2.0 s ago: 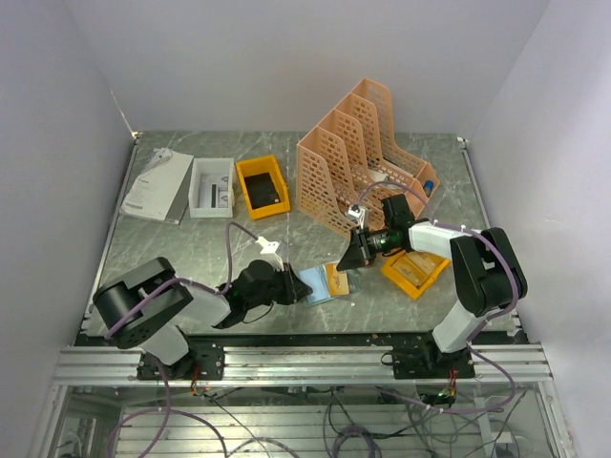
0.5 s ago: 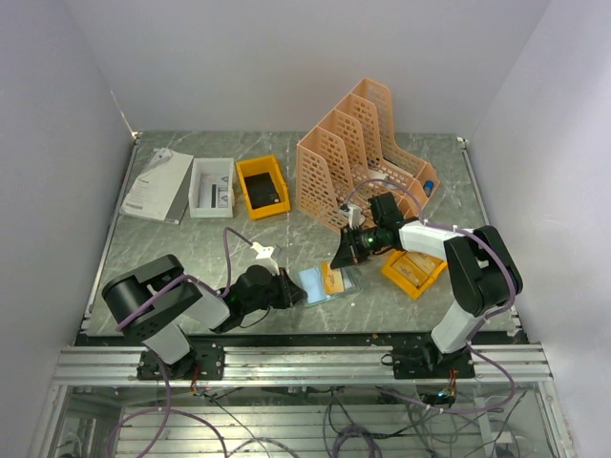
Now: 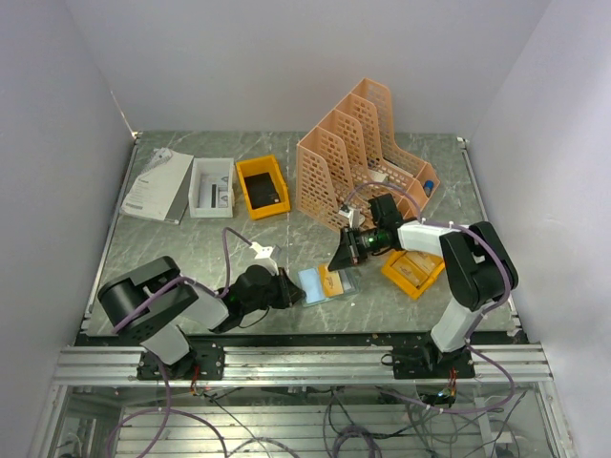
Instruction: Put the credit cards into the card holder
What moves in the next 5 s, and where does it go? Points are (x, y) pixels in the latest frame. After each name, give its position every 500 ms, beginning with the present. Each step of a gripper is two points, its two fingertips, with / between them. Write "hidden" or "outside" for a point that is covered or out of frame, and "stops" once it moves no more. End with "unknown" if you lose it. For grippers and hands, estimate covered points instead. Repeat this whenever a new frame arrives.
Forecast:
orange credit card: (330, 281) (332, 278) (333, 275) (332, 274) (333, 273) (335, 269) (337, 268) (339, 263) (346, 253) (352, 248) (350, 253)
peach mesh file organizer: (361, 160) (361, 160) (361, 160) (361, 160) (361, 160) (361, 160) (361, 160) (361, 160) (362, 158) (364, 153) (366, 149)
robot's left gripper: (303, 293)/(304, 293) (302, 293)/(303, 293) (302, 293)/(303, 293) (302, 292)/(303, 292) (302, 293)/(303, 293) (302, 292)/(303, 293) (302, 284)/(303, 284) (296, 281)/(298, 282) stops
robot's right gripper: (329, 268)/(329, 268) (332, 271)/(332, 271) (335, 263)/(335, 263) (333, 261)/(333, 261) (334, 262)/(334, 262) (334, 254)/(335, 253) (337, 259)/(338, 259) (342, 252)/(343, 252) (351, 237)/(352, 237) (367, 210)/(368, 210) (350, 250)/(350, 250)

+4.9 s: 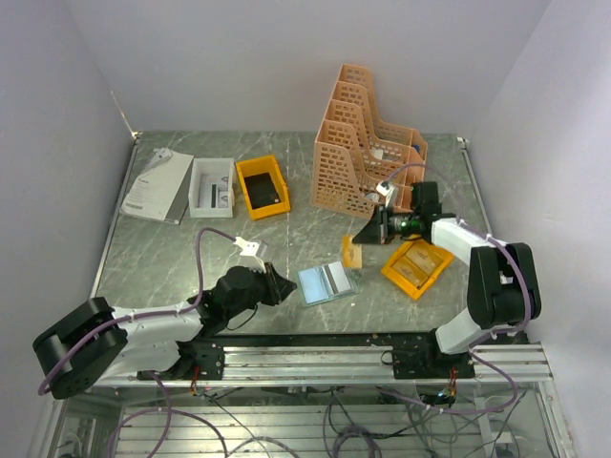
orange credit card: (351, 252) (344, 263) (336, 273) (333, 276) (330, 278) (330, 281) (328, 282) (326, 283) (325, 283) stops
robot's left gripper: (293, 283)/(295, 283) (296, 284)/(298, 284) (299, 288)/(301, 288) stops
robot's right gripper: (353, 240)/(354, 240) (348, 263)/(348, 263) (334, 264)/(335, 264) (333, 263)/(333, 263) (329, 266)/(330, 267) (331, 270)/(332, 270) (328, 271)/(329, 271) (327, 271)/(327, 271) (325, 272)/(326, 272) (321, 272)/(322, 272) (318, 272)/(319, 273)

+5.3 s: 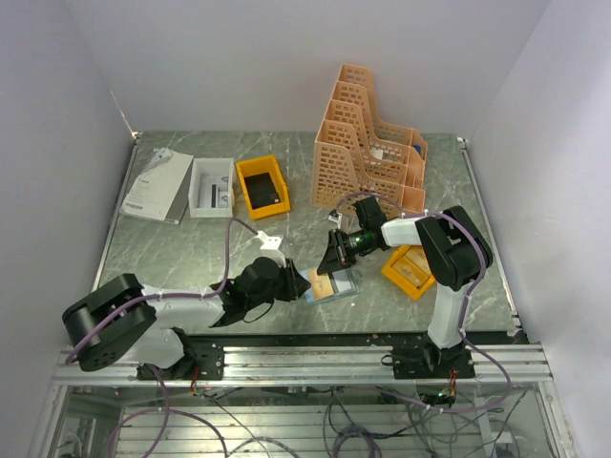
robot's left gripper: (305, 283)/(310, 284) (337, 281)/(342, 281) (333, 279)/(337, 279) (325, 278)/(331, 278) (321, 277)/(330, 276) (308, 276)/(317, 277) (294, 282)/(309, 283) (282, 275)/(296, 274) (291, 284)/(293, 284) (298, 282)/(298, 282) (298, 285)/(298, 285)
robot's right gripper: (317, 272)/(319, 273) (317, 273)/(318, 273) (317, 273)/(318, 273) (316, 273)/(319, 274) (315, 272)/(319, 273) (318, 267)/(323, 267) (323, 254)/(326, 251) (314, 271)/(313, 270) (320, 284)/(320, 283) stops

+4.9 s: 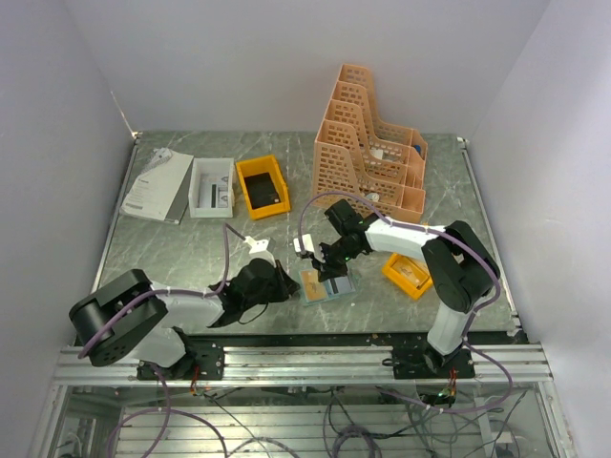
orange credit card: (313, 285) (313, 285) (314, 285) (316, 283) (319, 281) (323, 280) (326, 280) (329, 280) (332, 278) (328, 279) (321, 281)
robot's left gripper: (298, 285)/(298, 285) (300, 287)/(300, 287) (302, 287)/(302, 287) (305, 287)/(305, 287) (307, 286)/(307, 286) (310, 282)/(310, 282) (311, 282)/(311, 282) (311, 283)/(311, 283) (312, 282)/(312, 282) (310, 283)/(310, 283) (314, 279)/(314, 279)
robot's right gripper: (319, 281)/(318, 280) (318, 281)/(318, 280) (319, 281)/(318, 280) (319, 282)/(318, 280) (319, 281)/(318, 274) (318, 284)/(315, 269) (313, 281)/(312, 258) (312, 282)/(313, 255) (318, 277)/(319, 252) (325, 266)/(328, 240) (331, 261)/(334, 242)

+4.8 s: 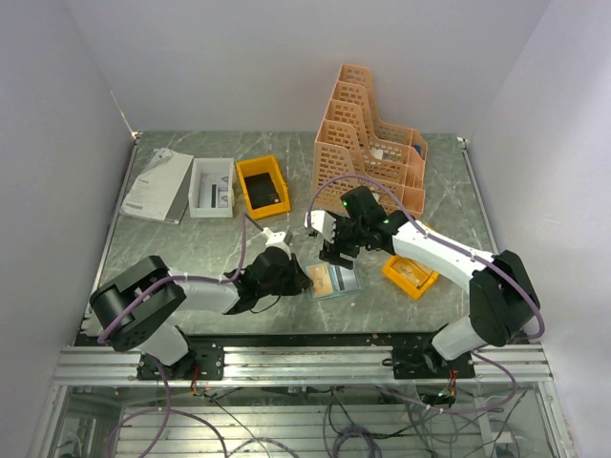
robot's left gripper: (311, 282)/(311, 282) (309, 278)/(309, 278) (306, 282)/(307, 282) (306, 281)/(306, 281) (307, 281)/(307, 281) (307, 283)/(307, 283) (308, 282)/(308, 282) (308, 283)/(312, 283) (310, 281)/(317, 280) (316, 278)/(325, 278) (316, 281)/(325, 281)
robot's right gripper: (330, 262)/(333, 237) (327, 265)/(327, 263) (329, 278)/(329, 277) (328, 279)/(328, 278) (328, 279)/(328, 278) (328, 279)/(328, 278) (328, 279)/(328, 278) (328, 280)/(328, 278) (328, 275)/(328, 268) (330, 264)/(332, 257) (323, 259)/(327, 251)

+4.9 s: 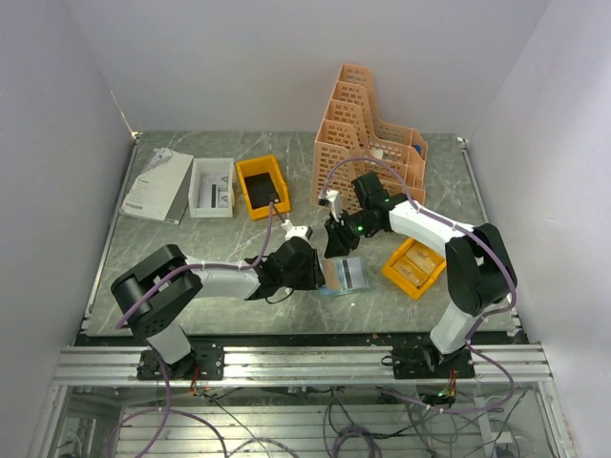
orange credit card: (330, 275) (332, 275) (341, 274) (349, 273) stops
robot's left gripper: (316, 281)/(325, 281) (316, 278)/(329, 278) (329, 271)/(337, 272) (340, 271)/(346, 272) (333, 264)/(338, 265) (282, 244)/(307, 246) (257, 230)/(281, 227) (237, 187)/(252, 182) (238, 181)/(245, 179) (241, 186)/(248, 185) (243, 189)/(247, 189)
robot's right gripper: (325, 256)/(327, 251) (326, 257)/(331, 248) (338, 245)/(344, 237) (349, 234)/(356, 226) (354, 227)/(358, 218) (357, 250)/(357, 228) (361, 245)/(361, 226) stops

